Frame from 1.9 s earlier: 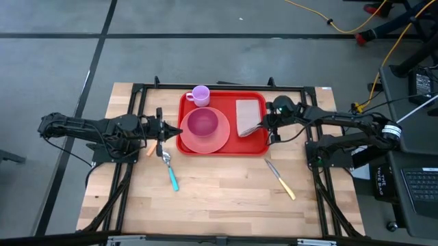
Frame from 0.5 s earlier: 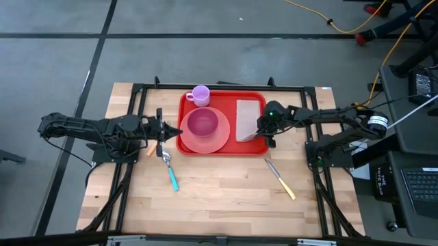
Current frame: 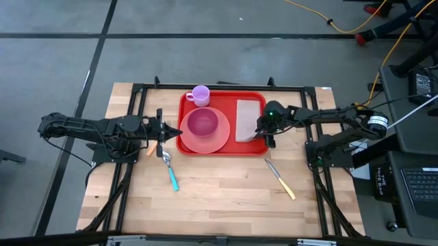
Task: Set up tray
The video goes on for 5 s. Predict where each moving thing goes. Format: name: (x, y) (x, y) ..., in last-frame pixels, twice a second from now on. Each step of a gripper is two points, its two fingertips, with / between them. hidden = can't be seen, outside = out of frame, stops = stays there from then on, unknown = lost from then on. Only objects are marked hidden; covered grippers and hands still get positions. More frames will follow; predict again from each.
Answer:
robot's left gripper: (183, 132)/(183, 132) (183, 132)/(183, 132) (183, 132)/(183, 132) (181, 133)/(182, 133) (177, 133)/(177, 133) (170, 134)/(170, 134) (165, 138)/(165, 138) (161, 129)/(161, 130) (169, 114)/(170, 114) (170, 113)/(170, 113) (167, 109)/(167, 109)
robot's right gripper: (256, 137)/(255, 132) (254, 130)/(254, 122) (246, 124)/(246, 124) (238, 133)/(238, 133) (243, 135)/(243, 134) (241, 137)/(241, 137) (241, 138)/(241, 137) (241, 137)/(241, 137) (241, 133)/(241, 133) stops

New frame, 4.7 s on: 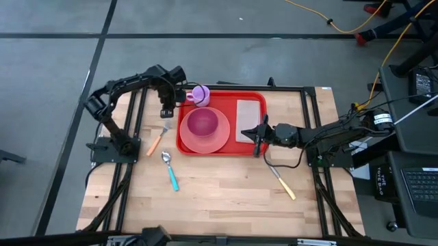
robot's left gripper: (173, 112)/(173, 112) (169, 112)/(169, 112) (172, 110)/(172, 110) (171, 107)/(170, 110) (172, 108)/(171, 114) (171, 114)/(170, 118) (171, 114)/(170, 119) (170, 118)/(168, 123) (170, 120)/(168, 125) stops

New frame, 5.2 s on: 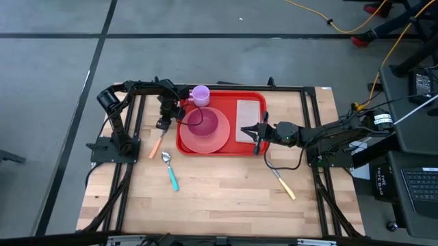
fork with orange handle: (159, 141) (159, 143) (156, 143) (159, 131) (162, 117) (164, 104) (170, 94) (187, 95) (203, 95) (217, 94) (225, 94)
robot's left gripper: (168, 123)/(166, 127) (168, 127)/(167, 128) (166, 127)/(166, 127) (166, 119)/(166, 119) (162, 101)/(162, 101) (161, 96)/(161, 96) (165, 90)/(165, 90) (177, 87)/(177, 87) (193, 87)/(193, 87) (210, 90)/(210, 90) (217, 89)/(217, 89)
robot's right gripper: (241, 129)/(241, 128) (241, 129)/(241, 128) (241, 129)/(241, 128) (241, 129)/(241, 128) (241, 129)/(241, 127) (241, 128)/(242, 127) (241, 128)/(242, 127) (242, 125)/(242, 124) (242, 124)/(242, 123) (244, 121)/(244, 120) (247, 117)/(248, 117)

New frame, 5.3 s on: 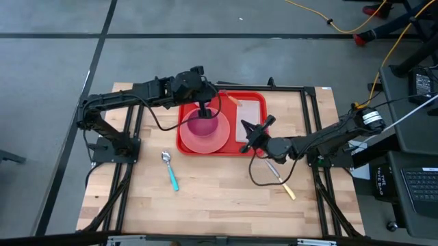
fork with orange handle: (227, 96) (228, 95) (230, 94) (231, 92) (233, 91) (234, 92) stops
robot's right gripper: (242, 120)/(242, 120) (235, 121)/(236, 120) (234, 113)/(239, 108) (233, 107)/(239, 101) (234, 101)/(239, 95) (235, 97)/(240, 91) (237, 94)/(242, 88) (239, 93)/(244, 88) (238, 92)/(241, 90) stops

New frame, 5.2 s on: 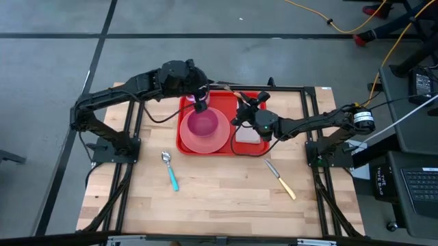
fork with orange handle: (236, 94) (238, 100) (239, 112) (242, 118) (242, 120) (249, 115) (251, 113) (250, 115) (249, 118) stops
robot's left gripper: (214, 82)/(215, 86) (198, 85)/(199, 88) (191, 106)/(191, 106) (190, 121)/(190, 121) stops
robot's right gripper: (238, 95)/(240, 93) (239, 99)/(241, 96) (237, 114)/(240, 111) (240, 121)/(243, 119) (242, 125)/(244, 123) (249, 123)/(252, 121) (252, 125)/(255, 124) (252, 122)/(255, 121) (248, 127)/(251, 127) (246, 124)/(249, 125) (245, 122)/(248, 122)

